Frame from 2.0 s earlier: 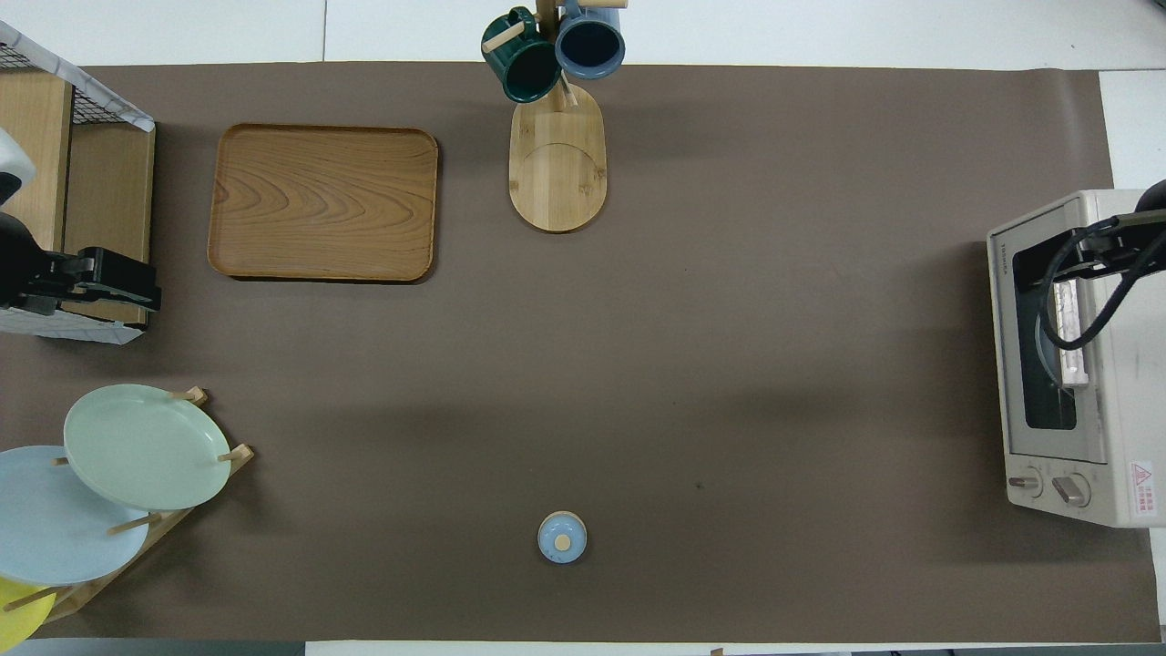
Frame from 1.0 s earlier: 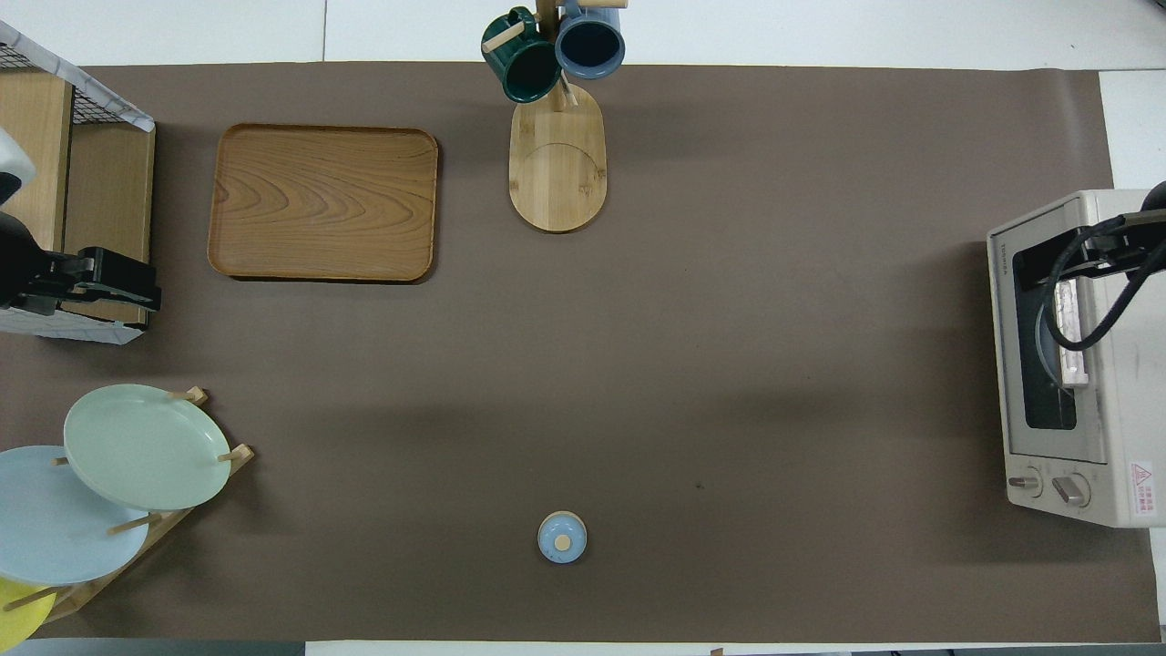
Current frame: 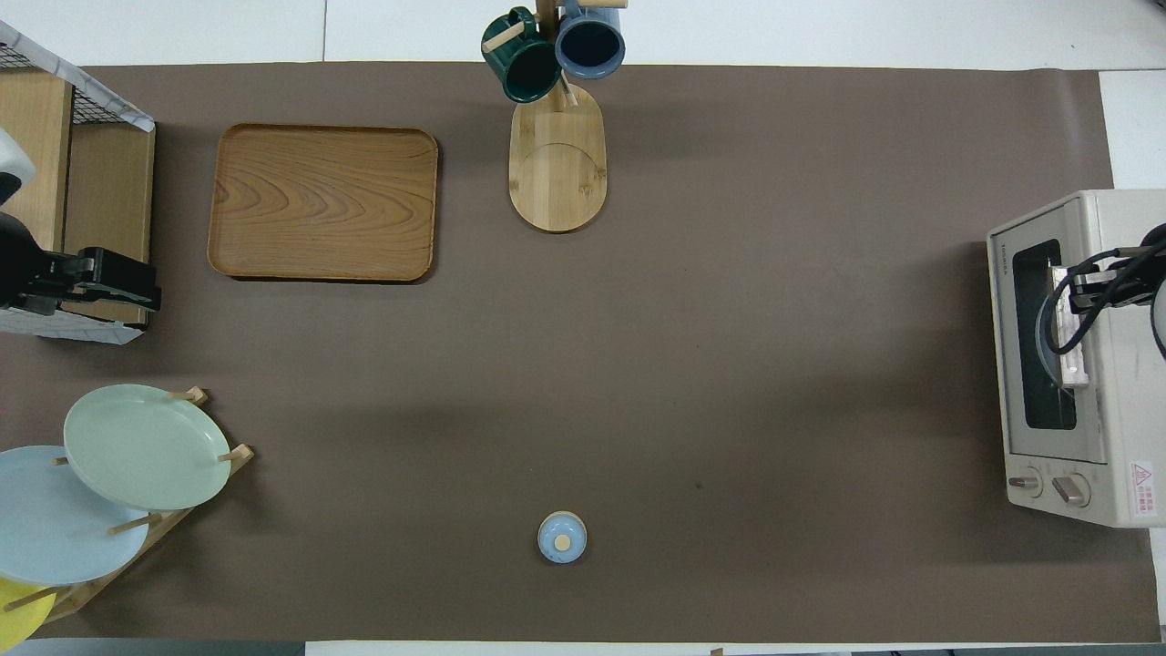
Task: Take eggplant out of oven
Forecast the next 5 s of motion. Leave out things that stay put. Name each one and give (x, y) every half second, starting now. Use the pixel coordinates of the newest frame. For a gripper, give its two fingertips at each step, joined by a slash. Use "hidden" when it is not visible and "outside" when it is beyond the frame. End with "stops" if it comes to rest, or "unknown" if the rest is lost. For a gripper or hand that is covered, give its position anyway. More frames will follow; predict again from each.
toaster oven door: (1048, 335) (1046, 335) (1044, 335) (1009, 337) (968, 339) (953, 341) stops
light blue plate: (1068, 343) (1068, 343) (1068, 343) hidden hidden hidden hidden hidden (1027, 342) stops
robot's right gripper: (1079, 306)/(1079, 306) (1076, 317)/(1075, 317) (1067, 320)/(1066, 320) (985, 322)/(984, 322) (906, 325)/(906, 325) (876, 331)/(876, 330) (852, 326)/(851, 326) (933, 313)/(898, 307) (989, 319)/(951, 315) (967, 328)/(942, 326) (968, 332)/(947, 331)

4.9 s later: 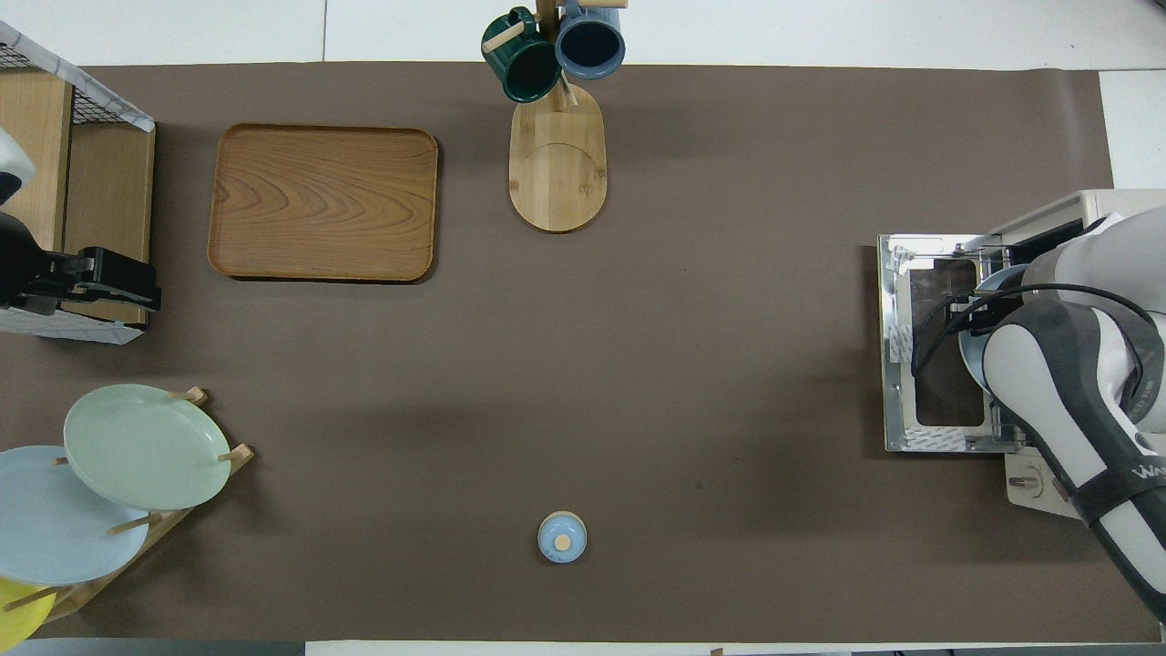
light blue plate: (1027, 333) (1027, 330) (991, 309) (816, 329) (687, 349) (574, 350) stops
dark purple eggplant: hidden hidden hidden (774, 335) (710, 349) (599, 357) (587, 361) stops
robot's left gripper: (148, 297)/(48, 302) (148, 297)/(48, 302) (148, 297)/(48, 302) (147, 298)/(47, 304) (125, 292)/(24, 301) (115, 282)/(14, 292) (113, 271)/(12, 281) (170, 262)/(73, 265) (456, 277)/(376, 272) (595, 326)/(529, 313) (603, 345)/(541, 331)
robot's right gripper: (970, 331)/(946, 329) (961, 330)/(957, 330) (904, 315)/(902, 315) (745, 333)/(743, 333) (552, 360)/(550, 360) (507, 355)/(505, 355) (522, 352)/(502, 351) (693, 274)/(692, 274) (819, 313)/(818, 313) (859, 334)/(859, 334) (871, 332)/(870, 333)

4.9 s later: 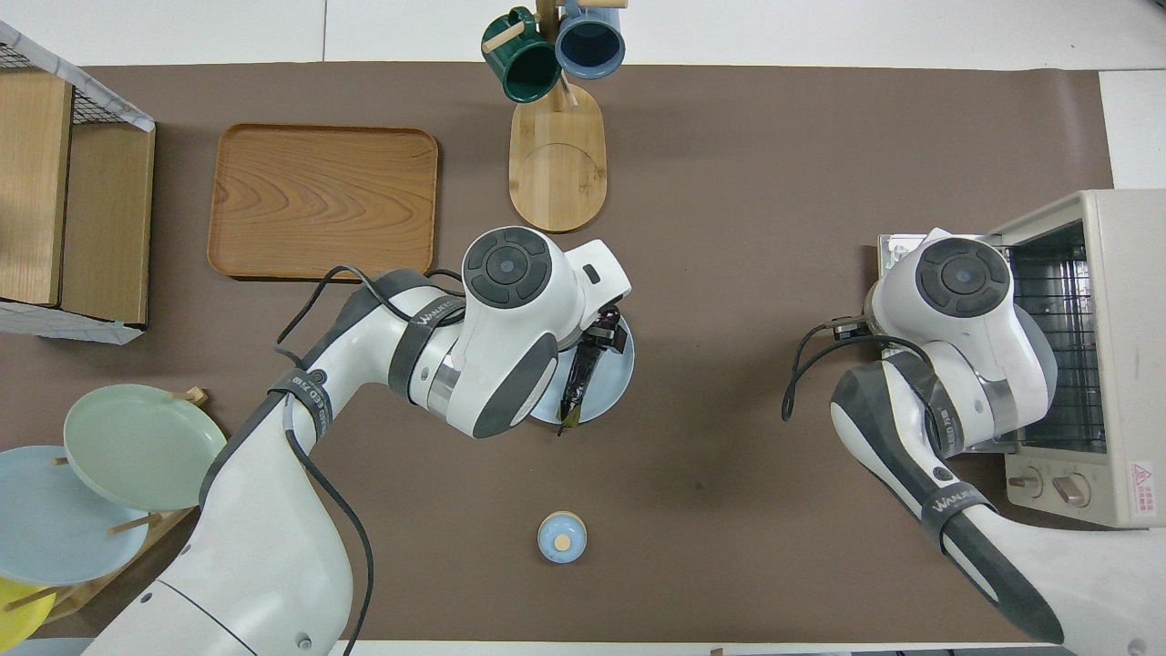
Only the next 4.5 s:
toaster oven door: (944, 343) (957, 342) (1001, 338) (1036, 335) (1044, 335) stops
dark purple eggplant: (587, 363) (582, 363) (566, 357) (543, 344) (403, 249) (322, 196) (305, 184) (308, 187) stops
robot's left gripper: (602, 340)/(539, 326) (601, 350)/(542, 337) (581, 349)/(559, 344) (553, 324)/(530, 321) (422, 232)/(397, 232) (320, 179)/(298, 182) (313, 179)/(289, 180) (307, 156)/(243, 160) (197, 165)/(111, 170) (141, 269)/(41, 275)
robot's right gripper: (871, 332)/(870, 333) (876, 331)/(876, 331) (985, 301)/(984, 301) (1050, 311)/(1049, 311) (1104, 299)/(1103, 299) (1078, 307)/(1071, 308) (1125, 304)/(1043, 314) (1144, 294)/(1046, 302) (1142, 293)/(1044, 298) (1140, 286)/(1042, 286)

